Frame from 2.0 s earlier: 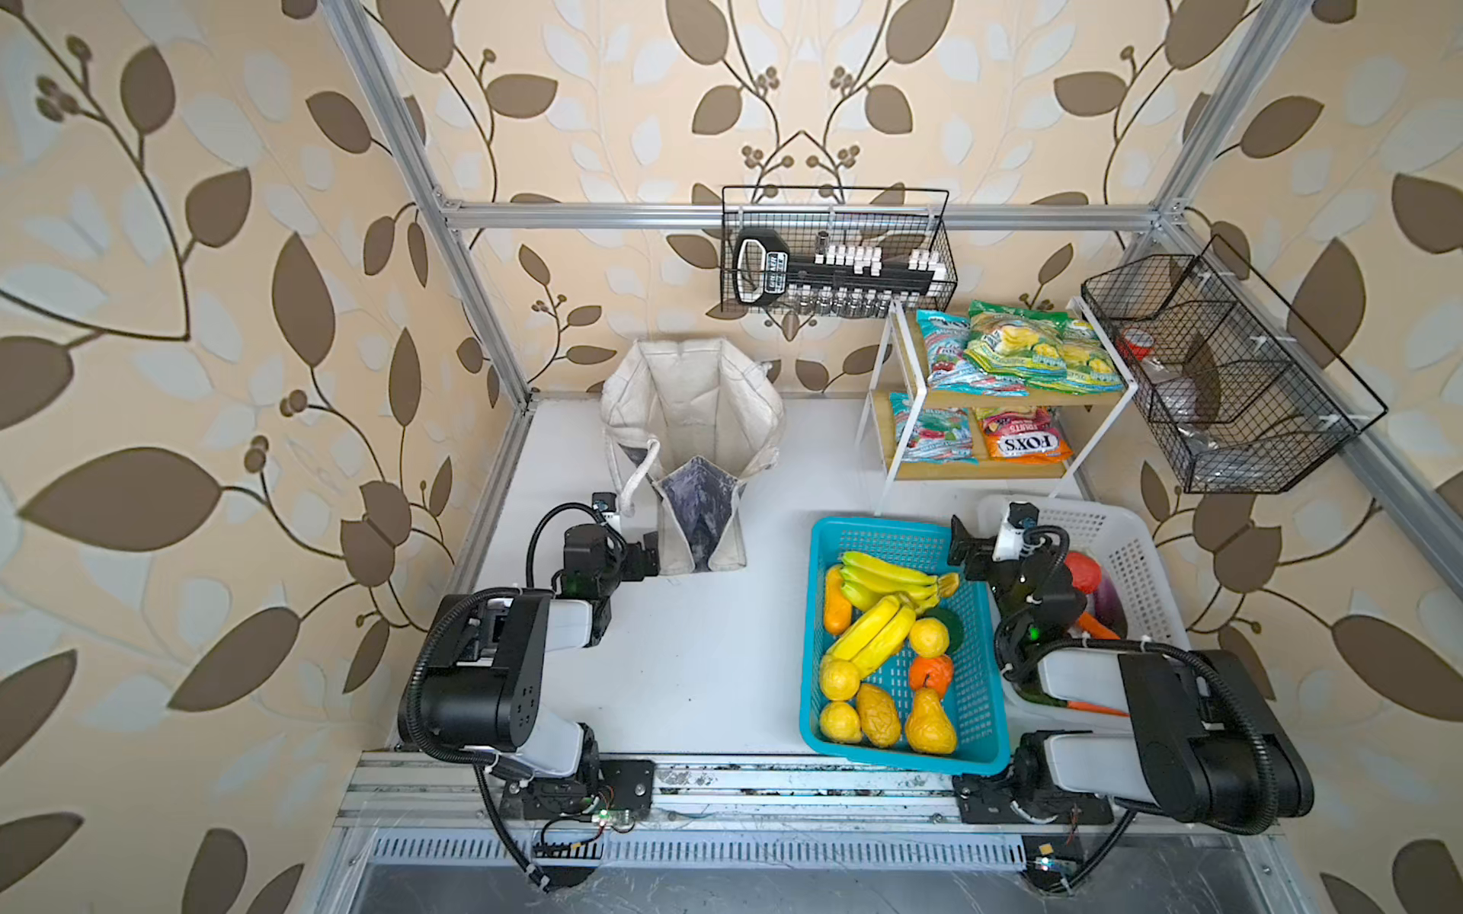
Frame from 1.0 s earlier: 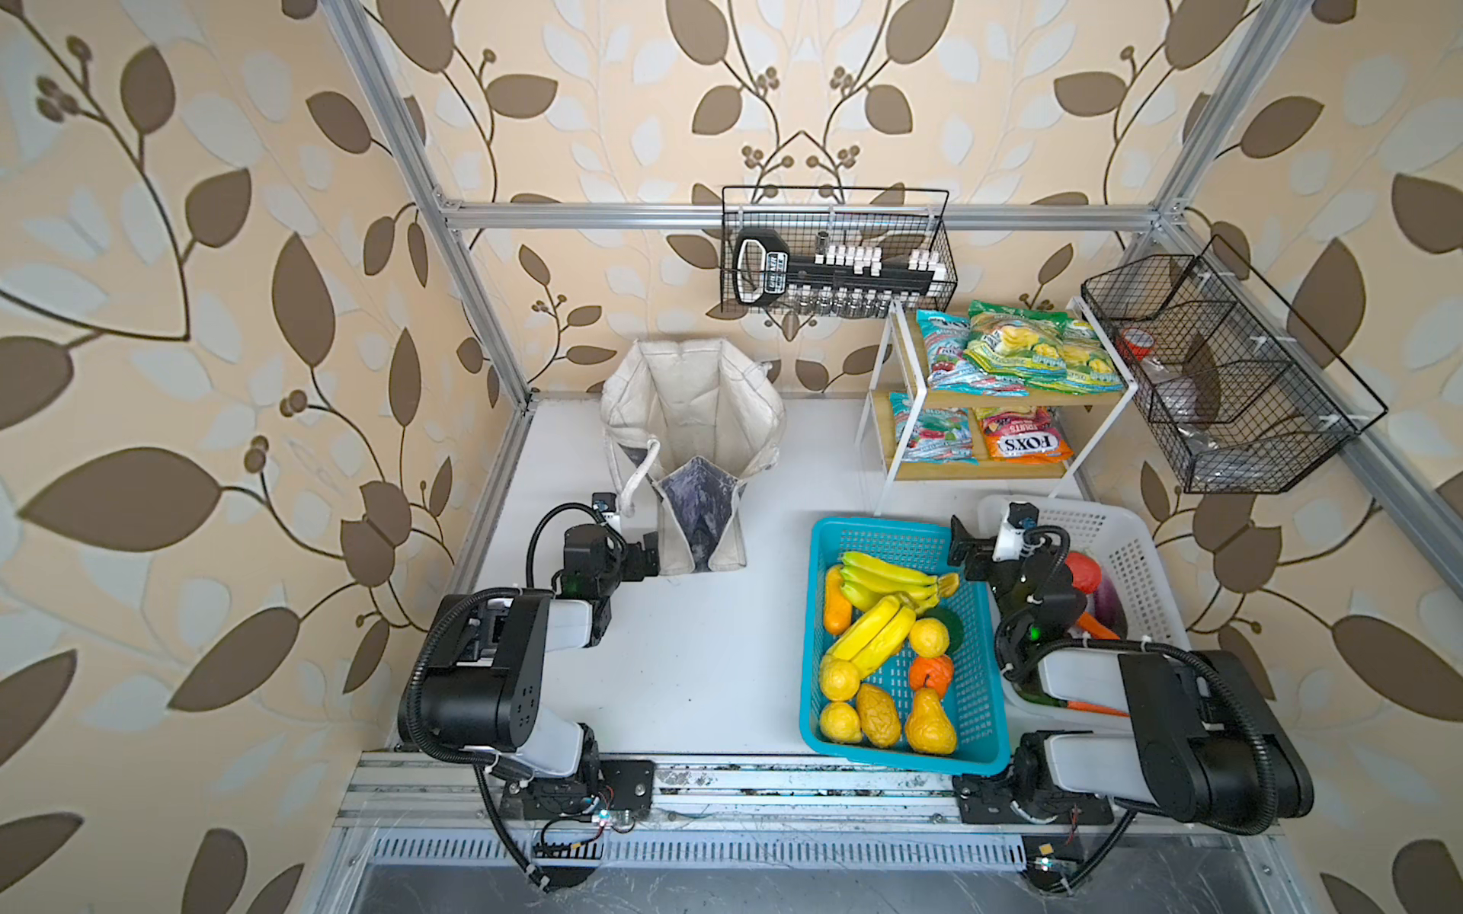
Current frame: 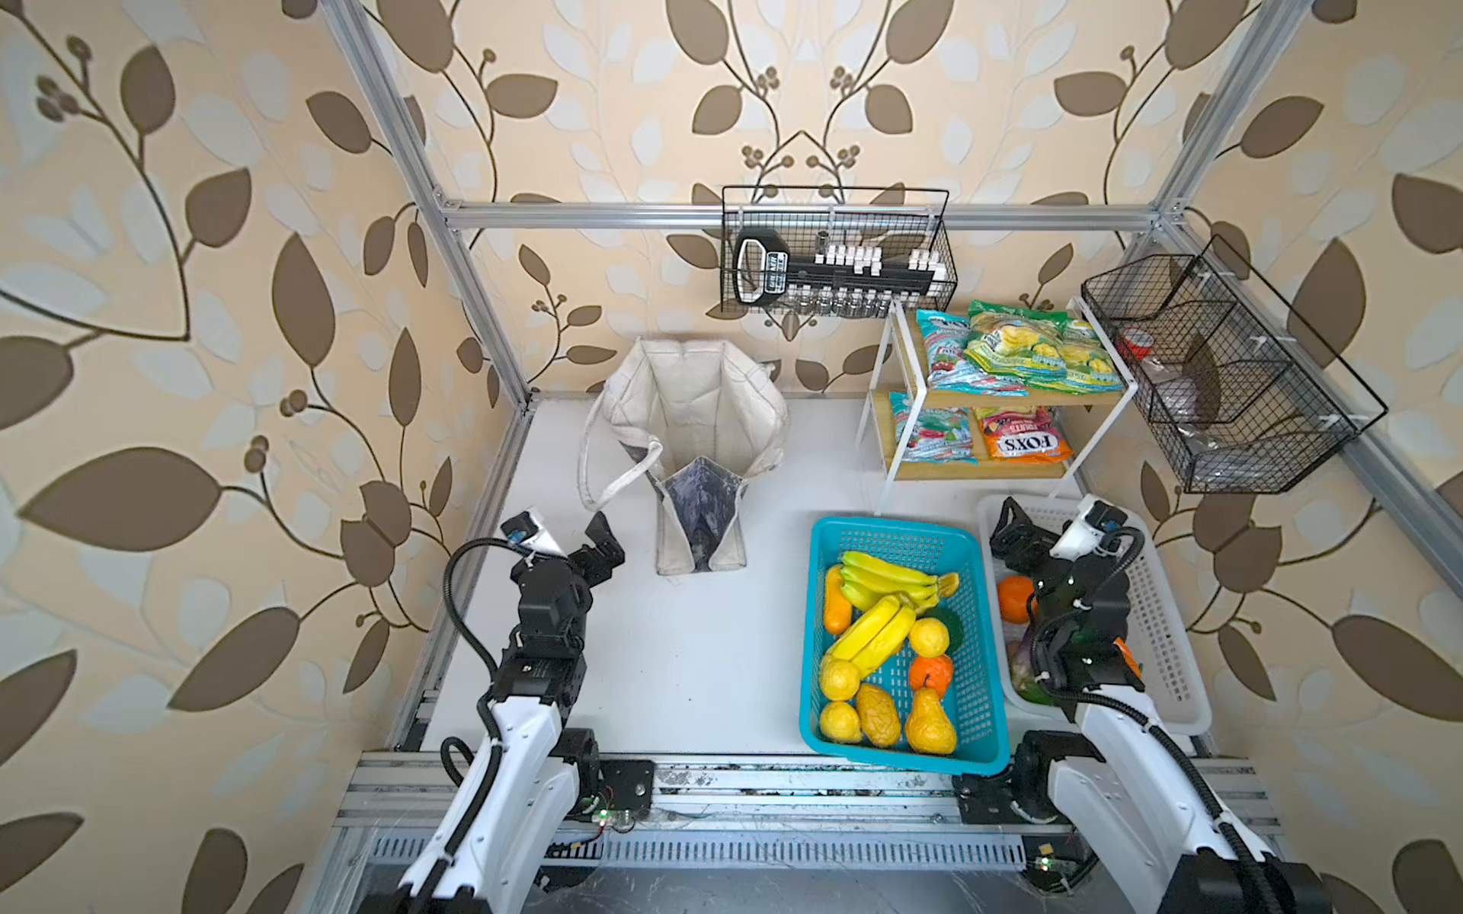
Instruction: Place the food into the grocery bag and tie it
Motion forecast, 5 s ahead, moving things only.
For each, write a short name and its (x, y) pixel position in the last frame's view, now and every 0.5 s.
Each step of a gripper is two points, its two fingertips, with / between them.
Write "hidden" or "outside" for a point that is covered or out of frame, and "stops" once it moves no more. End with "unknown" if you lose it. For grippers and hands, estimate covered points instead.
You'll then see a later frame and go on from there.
cream canvas grocery bag: (693, 443) (693, 443) (693, 443) (693, 443) (685, 443) (688, 507) (694, 546) stops
left gripper: (601, 512)/(622, 555) (595, 459)/(610, 502) (726, 438)/(725, 486) (806, 441)/(785, 481) (795, 461)/(782, 482) (783, 532)/(772, 545) (791, 569)/(779, 582) (707, 494)/(701, 533) (648, 463)/(647, 507) (630, 482)/(632, 511) (613, 500)/(616, 515)
right gripper: (992, 544)/(1008, 500) (935, 548)/(922, 499) (896, 552)/(873, 505) (895, 548)/(872, 502) (888, 551)/(863, 504) (872, 553)/(847, 508) (865, 553)/(840, 510) (843, 526)/(817, 486) (824, 509)/(801, 476) (811, 503)/(796, 480) (798, 498)/(791, 485)

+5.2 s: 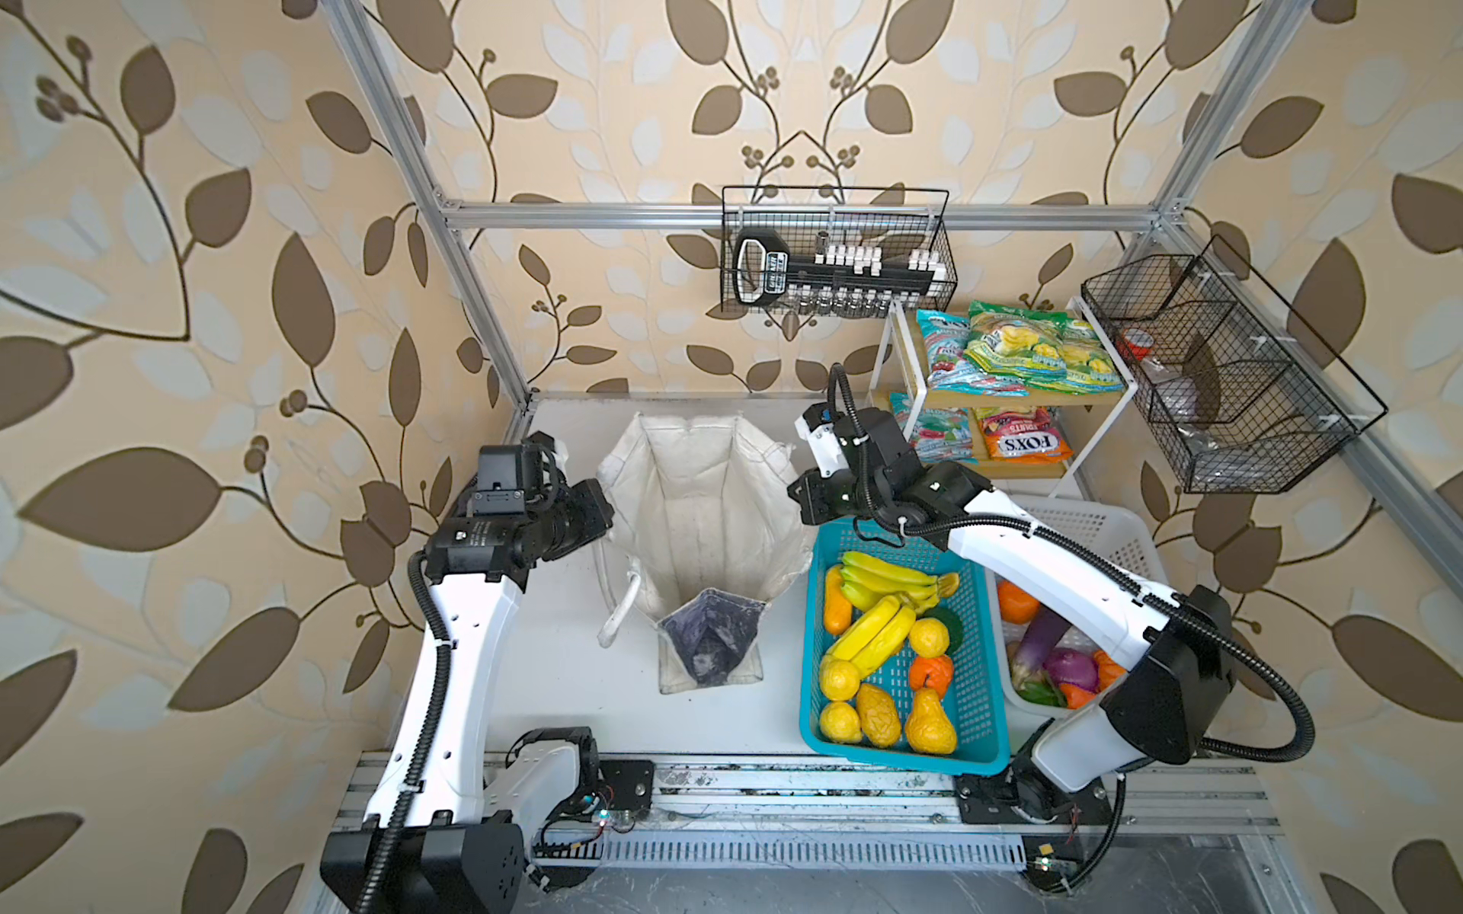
right gripper: (793, 496)/(789, 487) (809, 500)/(805, 491) (825, 505)/(821, 496) (807, 505)/(802, 497) (843, 527)/(827, 499) (913, 602)/(890, 559) (927, 651)/(910, 612) (921, 662)/(911, 626) stops

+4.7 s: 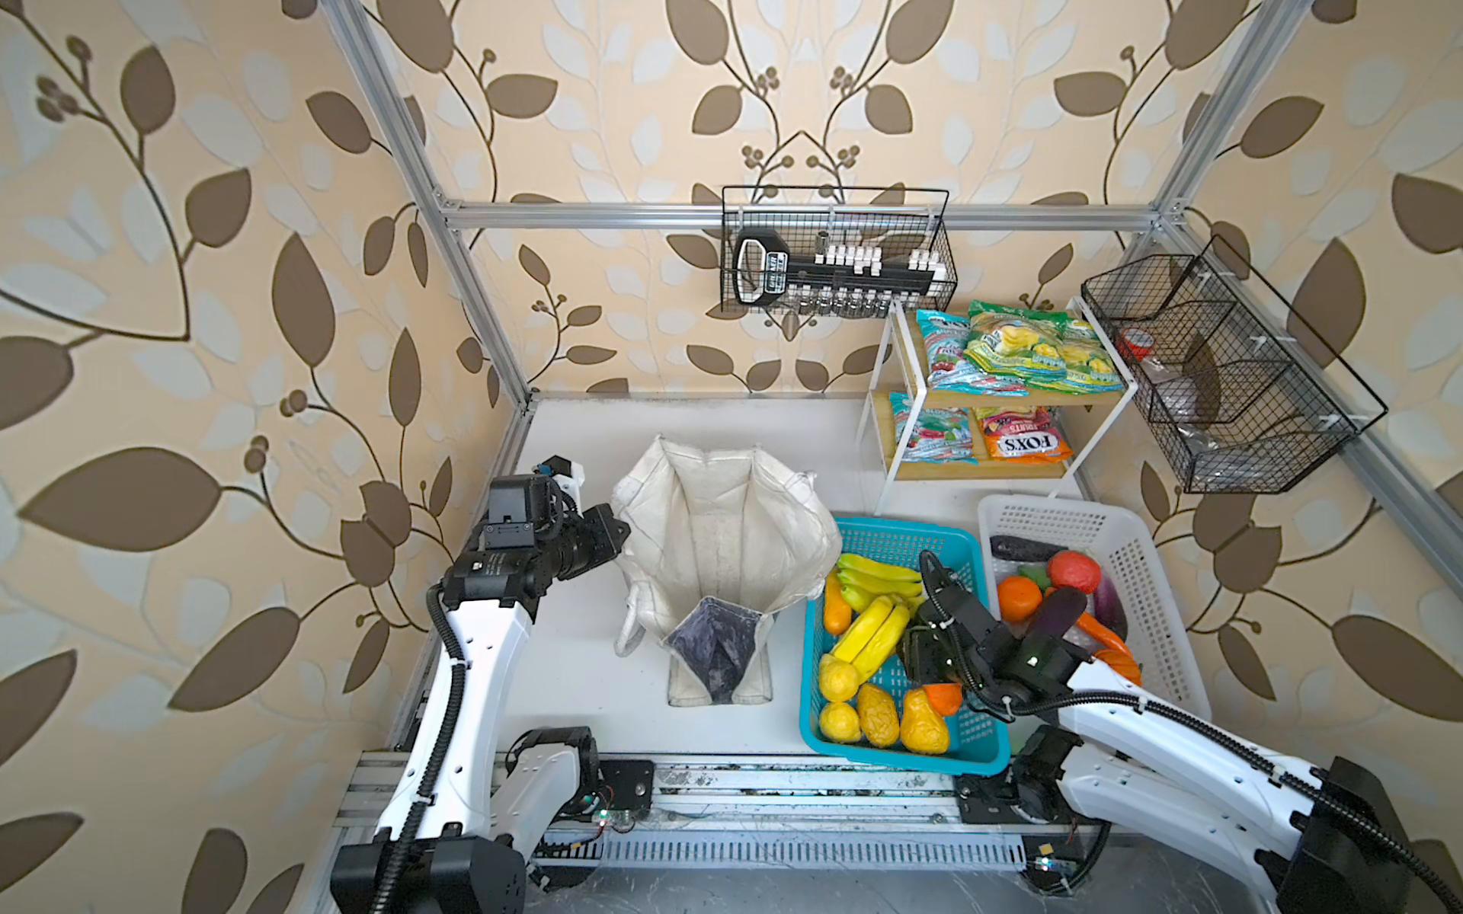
round yellow lemon: (919, 647) (924, 623) (925, 578) (836, 532) (751, 516) (709, 544) hidden hidden (727, 587) stops
right gripper: (910, 667)/(903, 638) (917, 648)/(907, 616) (919, 607)/(904, 575) (831, 563)/(813, 534) (749, 547)/(731, 520) (709, 571)/(695, 546) (707, 584)/(695, 559) (706, 599)/(690, 569) (698, 585)/(682, 549) (761, 587)/(734, 548) (881, 616)/(848, 571)

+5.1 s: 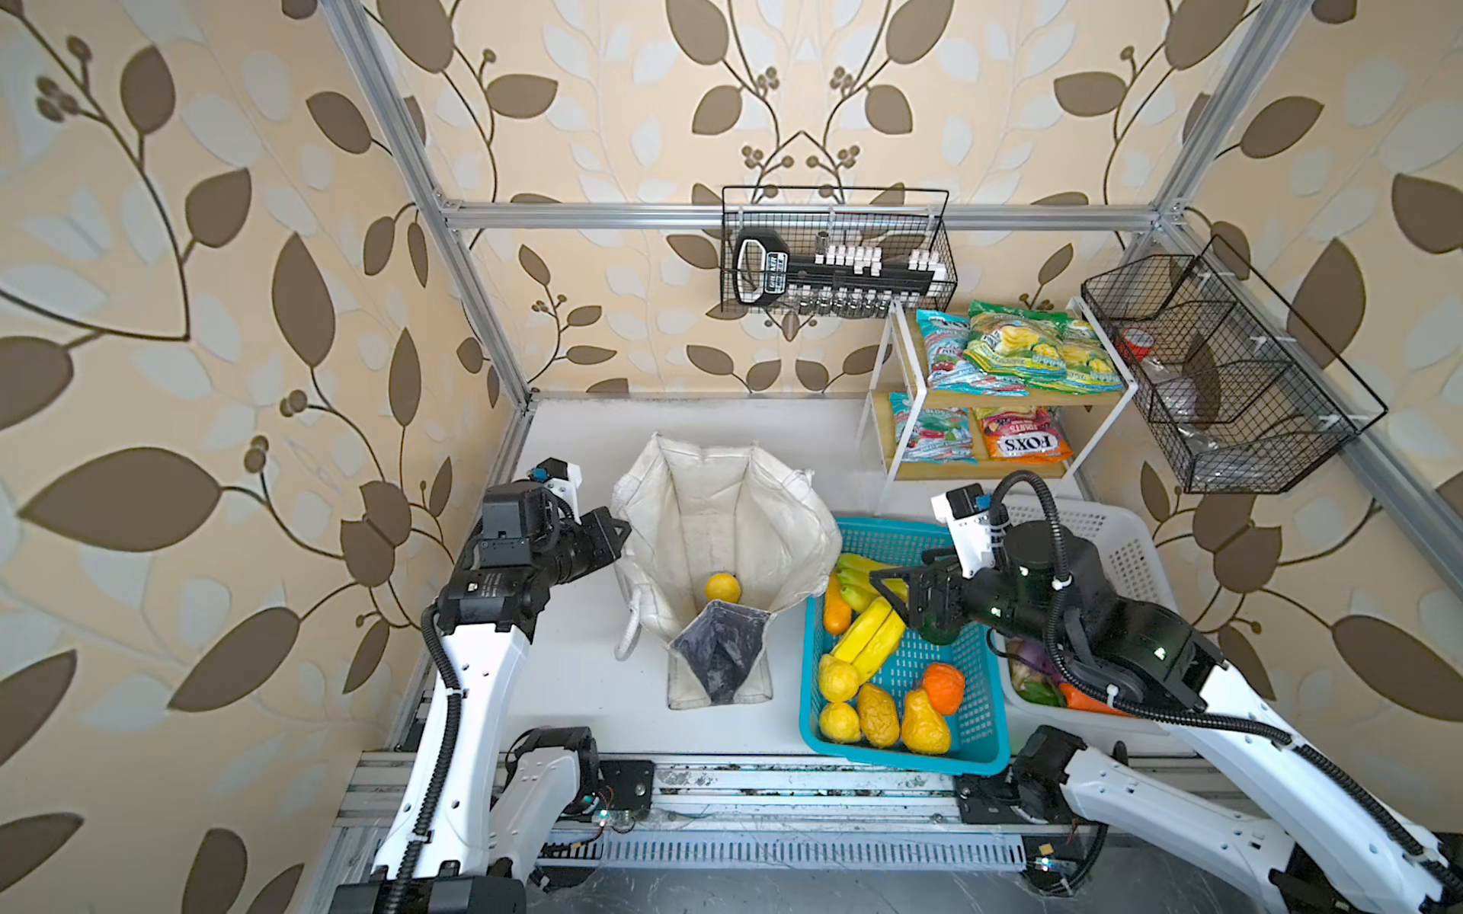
bright yellow banana bunch: (871, 635) (871, 635) (871, 635) (871, 635) (871, 635) (871, 635) (870, 634) (869, 631) (869, 629) (871, 625) (884, 598)
right gripper: (905, 622)/(871, 576) (917, 674)/(880, 638) (905, 672)/(873, 635) (897, 670)/(867, 635) (897, 659)/(870, 623) (891, 655)/(864, 621) (890, 653)/(863, 619) (890, 649)/(867, 618) (887, 647)/(863, 618) (889, 643)/(866, 613) (902, 615)/(879, 583)

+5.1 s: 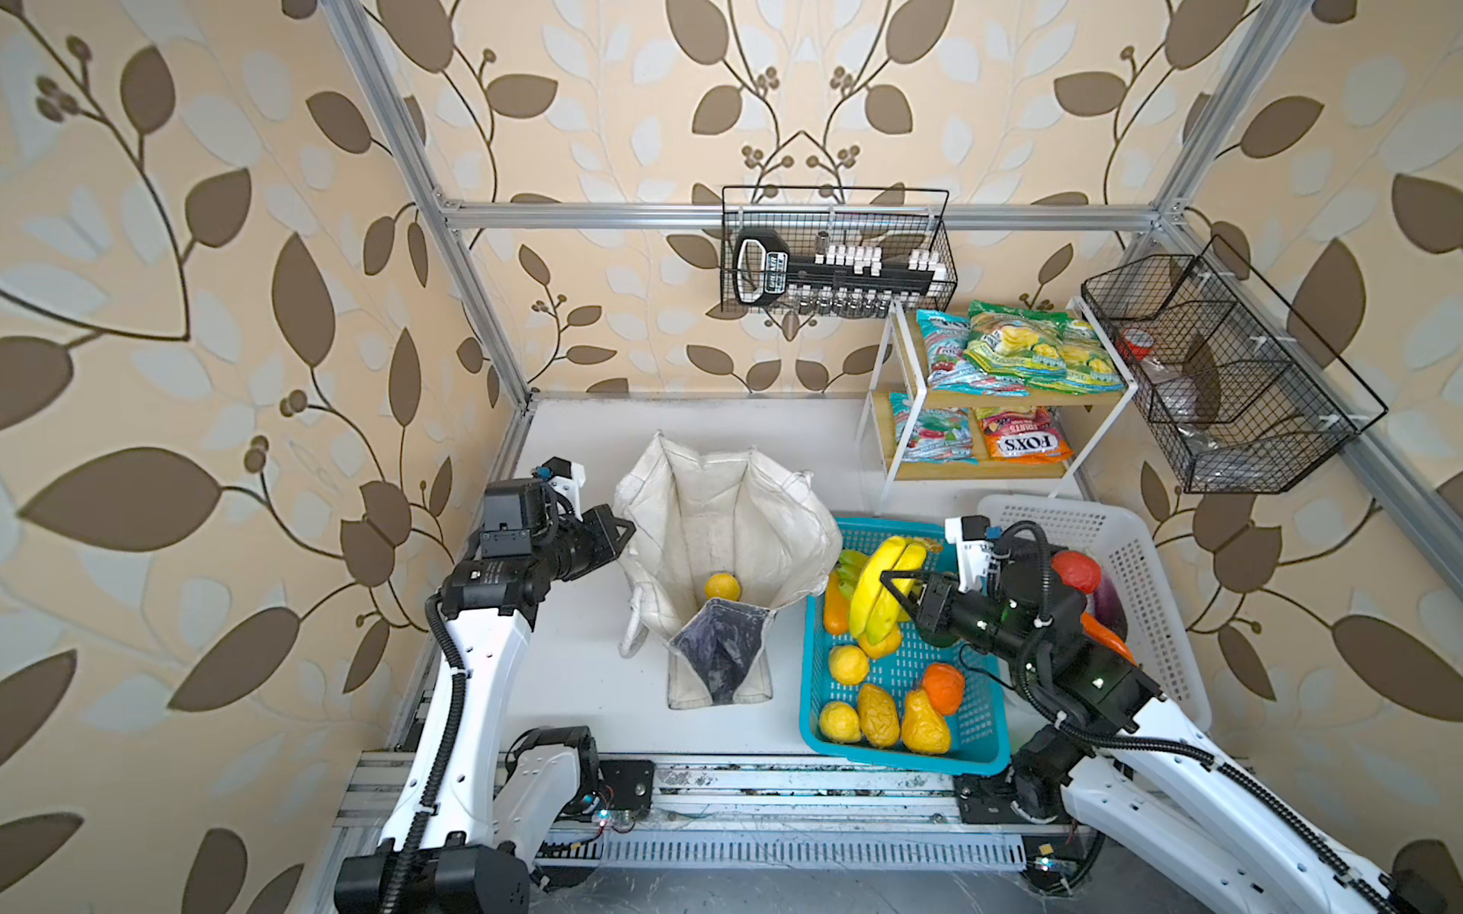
bright yellow banana bunch: (887, 592) (882, 510) (787, 511) (724, 548) (727, 557) (712, 570) stops
right gripper: (905, 608)/(882, 576) (901, 537)/(875, 503) (795, 533)/(773, 505) (723, 560)/(706, 539) (722, 573)/(706, 554) (710, 588)/(696, 570) (709, 595)/(693, 577) (707, 601)/(686, 570) (742, 574)/(723, 534) (802, 525)/(786, 477) (937, 458)/(926, 401)

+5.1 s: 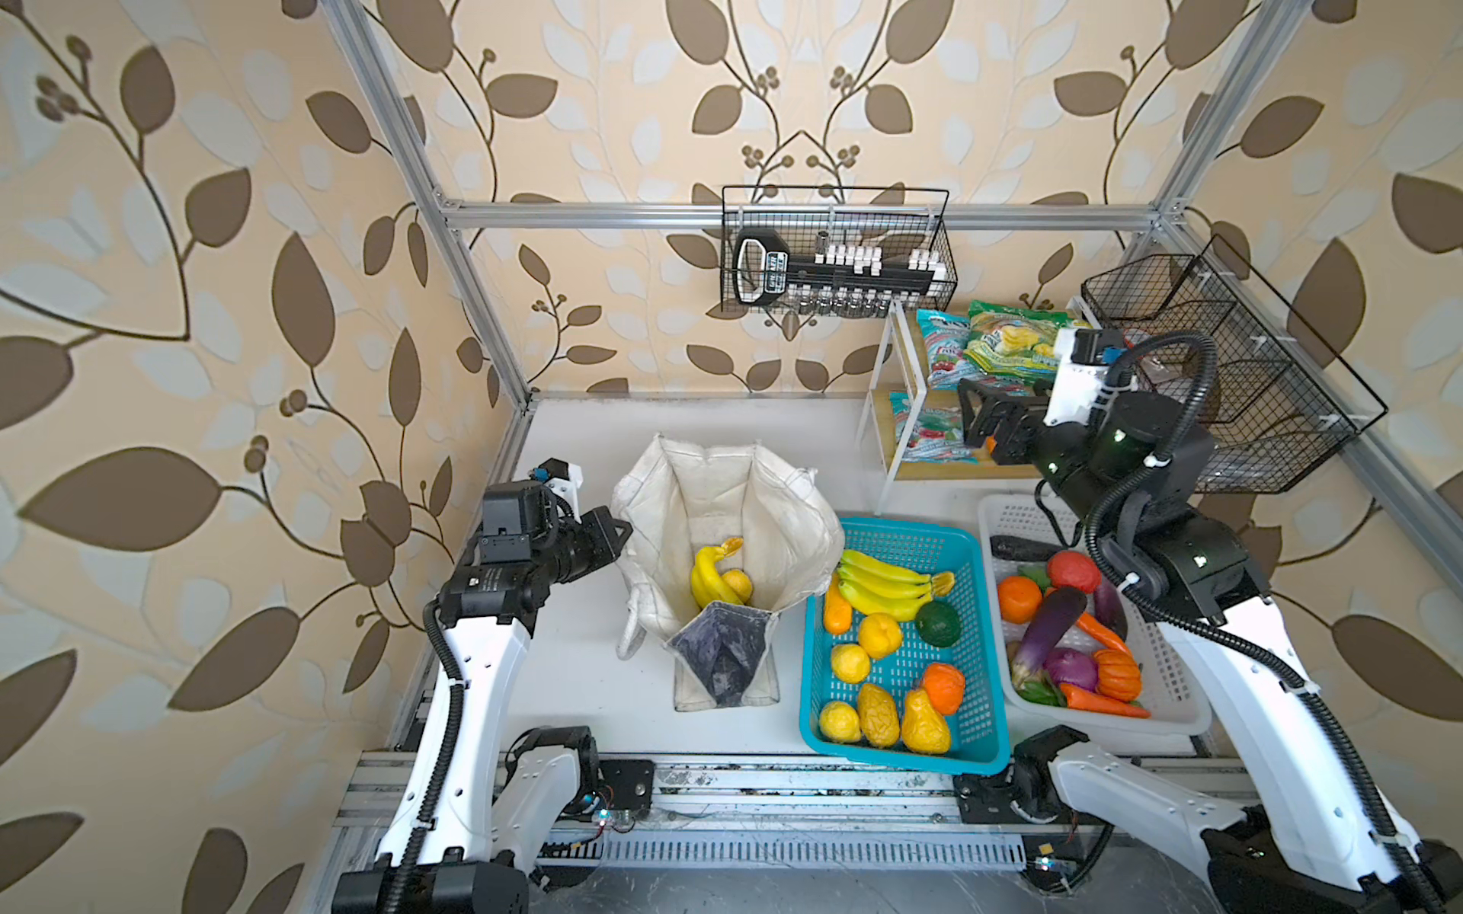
green and yellow snack packet: (1013, 340) (1013, 340) (1013, 340) (1013, 340) (1014, 340) (1024, 328) (993, 297) (868, 344) (723, 451) (685, 539) (688, 555)
right gripper: (969, 443)/(960, 384) (1026, 402)/(1018, 354) (1042, 390)/(1029, 347) (1048, 385)/(1034, 352) (1051, 377)/(1041, 358) (1060, 333)/(1053, 319) (1030, 279)/(1023, 265) (901, 321)/(894, 308) (746, 424)/(739, 414) (697, 516)/(690, 506) (693, 523)/(686, 512)

